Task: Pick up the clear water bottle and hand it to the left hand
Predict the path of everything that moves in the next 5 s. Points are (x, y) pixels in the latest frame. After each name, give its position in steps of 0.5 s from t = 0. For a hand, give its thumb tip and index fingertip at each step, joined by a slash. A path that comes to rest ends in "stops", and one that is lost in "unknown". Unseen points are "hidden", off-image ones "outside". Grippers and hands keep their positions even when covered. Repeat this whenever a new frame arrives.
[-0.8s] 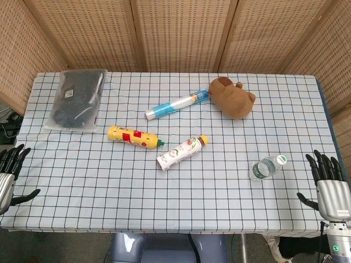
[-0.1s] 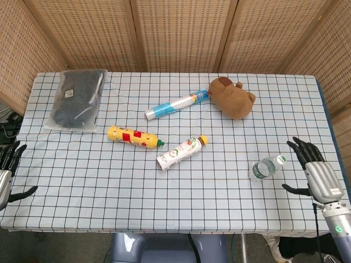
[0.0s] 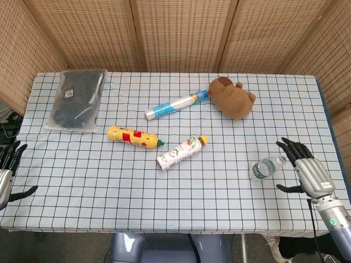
clear water bottle with green label: (267, 168) (267, 168) (264, 172) (254, 165) (222, 151) (194, 149) (186, 150) (180, 151) (178, 152) (175, 149) (167, 151)
left robot hand: (38, 187)/(27, 145) (37, 185)/(25, 144) (37, 185)/(26, 144) (42, 186)/(33, 145) (94, 182)/(95, 140) (154, 176)/(157, 133) (172, 173)/(171, 136) (187, 170)/(183, 139) (189, 164)/(187, 145) (185, 163)/(183, 143) (178, 163)/(174, 144)
right robot hand: (276, 186)/(276, 142) (271, 178)/(263, 140) (265, 176)/(265, 162) (252, 169)/(252, 155) (218, 156)/(217, 141) (188, 153)/(186, 138) (180, 153)/(177, 137) (173, 153)/(170, 136) (172, 154)/(165, 123) (200, 137)/(188, 88) (270, 149)/(268, 105)

